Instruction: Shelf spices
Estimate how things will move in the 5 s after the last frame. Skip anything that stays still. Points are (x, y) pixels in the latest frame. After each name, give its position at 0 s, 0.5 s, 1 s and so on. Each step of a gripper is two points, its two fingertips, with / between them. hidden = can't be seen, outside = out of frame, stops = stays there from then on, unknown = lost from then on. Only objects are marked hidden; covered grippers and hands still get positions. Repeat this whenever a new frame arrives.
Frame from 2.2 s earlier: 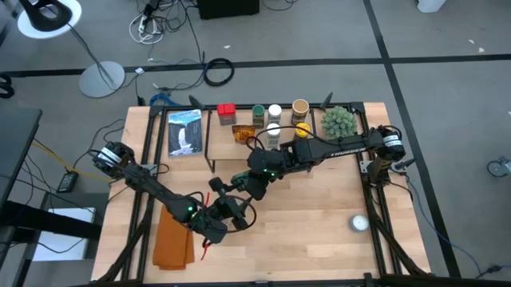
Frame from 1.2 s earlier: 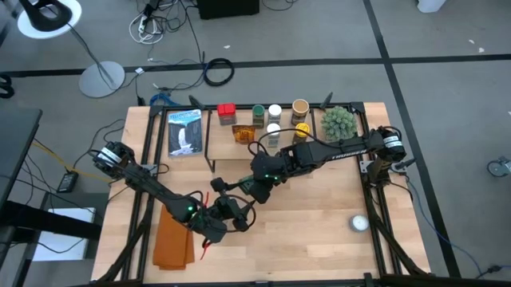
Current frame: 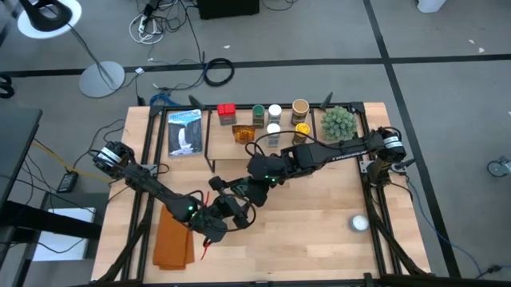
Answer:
dark green spice tin: (242, 187) (241, 186) (241, 183) (240, 183) (240, 183) (240, 183) (241, 183) (240, 183) (231, 177) (226, 168) (222, 159)
robot's left gripper: (243, 178)/(255, 197) (240, 176)/(251, 194) (240, 171)/(252, 189) (240, 172)/(250, 185) (240, 172)/(250, 185) (240, 172)/(250, 185) (240, 172)/(250, 186) (238, 174)/(248, 187) (226, 167)/(240, 178) (222, 159)/(237, 167) (214, 143)/(230, 148)
robot's right gripper: (250, 188)/(254, 183) (249, 187)/(252, 182) (248, 184)/(252, 179) (248, 183)/(252, 178) (247, 184)/(252, 177) (247, 185)/(252, 176) (246, 184)/(253, 173) (253, 183)/(259, 170) (277, 192)/(284, 179) (290, 205)/(299, 193) (290, 205)/(299, 193)

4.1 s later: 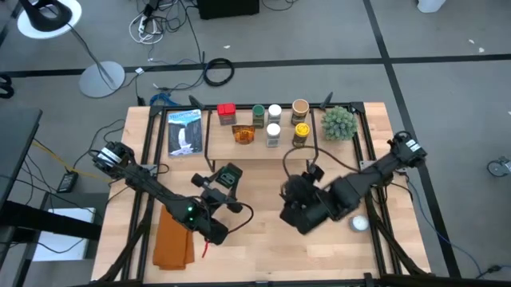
dark green spice tin: (228, 175) (225, 166) (222, 157) (220, 163) (218, 176) (217, 183) (227, 181) (232, 179) (228, 170) (224, 161) (223, 151)
robot's left gripper: (225, 167)/(239, 177) (221, 155)/(236, 163) (214, 142)/(230, 148) (216, 156)/(232, 165) (213, 170)/(227, 182) (214, 175)/(227, 186) (224, 172)/(238, 184) (230, 170)/(242, 183) (230, 168)/(243, 181) (218, 157)/(234, 167) (218, 143)/(234, 148)
robot's right gripper: (281, 195)/(289, 181) (290, 206)/(299, 194) (290, 205)/(298, 193) (280, 194)/(284, 187) (256, 182)/(256, 181) (240, 172)/(240, 172) (240, 173)/(240, 173) (238, 175)/(238, 175) (238, 177)/(238, 177) (256, 169)/(256, 169) (280, 196)/(280, 196)

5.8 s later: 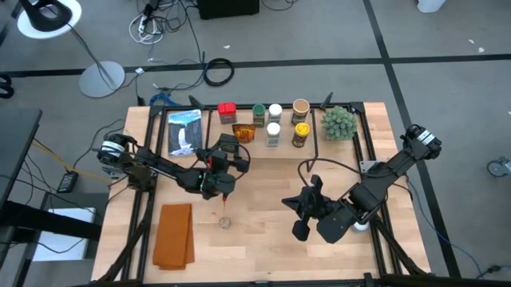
robot's left gripper: (223, 138)/(238, 142) (223, 138)/(240, 143) (223, 138)/(242, 144) (220, 135)/(240, 141) (223, 151)/(240, 166) (214, 174)/(219, 195) (210, 179)/(210, 199) (212, 177)/(212, 196) stops
robot's right gripper: (283, 201)/(283, 201) (283, 201)/(283, 201) (283, 201)/(283, 201) (284, 205)/(284, 204) (286, 206)/(287, 206) (270, 197)/(270, 197) (249, 177)/(249, 177) (241, 154)/(241, 154) (234, 146)/(234, 146) (233, 147)/(233, 147) (237, 137)/(237, 137)

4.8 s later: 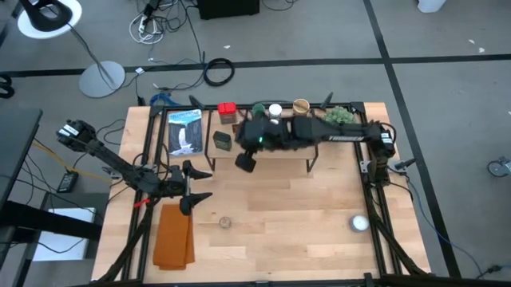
robot's right gripper: (236, 141)/(236, 141) (226, 144)/(226, 144) (224, 145)/(224, 145) (229, 137)/(229, 137) (232, 150)/(232, 150) (262, 187)/(262, 187) (269, 217)/(269, 217) (247, 216)/(247, 213) (225, 233)/(225, 220) (220, 233)/(219, 218) (217, 224)/(217, 214)

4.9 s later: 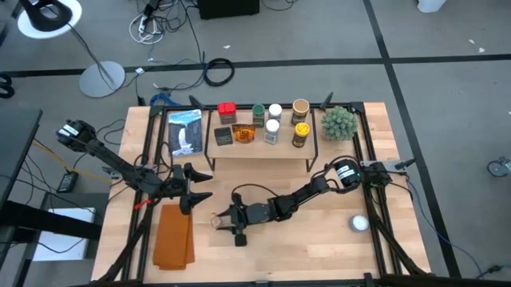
small clear spice jar: (217, 222) (240, 195) (280, 172) hidden hidden hidden hidden (274, 147) stops
robot's right gripper: (218, 227)/(217, 218) (238, 200)/(241, 190) (276, 174)/(284, 167) (273, 150)/(282, 145) (271, 147)/(281, 141) (271, 147)/(281, 141) (270, 149)/(281, 142) (270, 153)/(280, 144) (278, 190)/(278, 189) (274, 211)/(274, 210) (282, 208)/(282, 207)

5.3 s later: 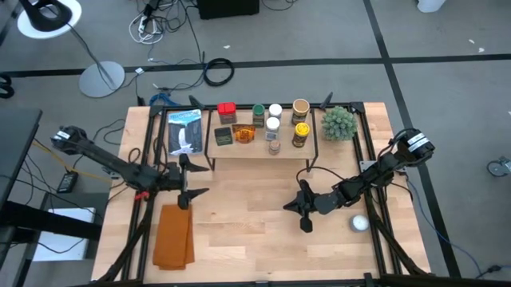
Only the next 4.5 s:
robot's left gripper: (209, 170)/(210, 189) (200, 169)/(197, 189) (201, 159)/(200, 177) stops
robot's right gripper: (284, 208)/(284, 207) (284, 209)/(284, 208) (282, 209)/(282, 208) (286, 206)/(286, 206) (300, 193)/(300, 193) (304, 183)/(304, 182) (313, 176)/(313, 176) (316, 164)/(316, 163) (319, 171)/(319, 170) (320, 172)/(319, 172)

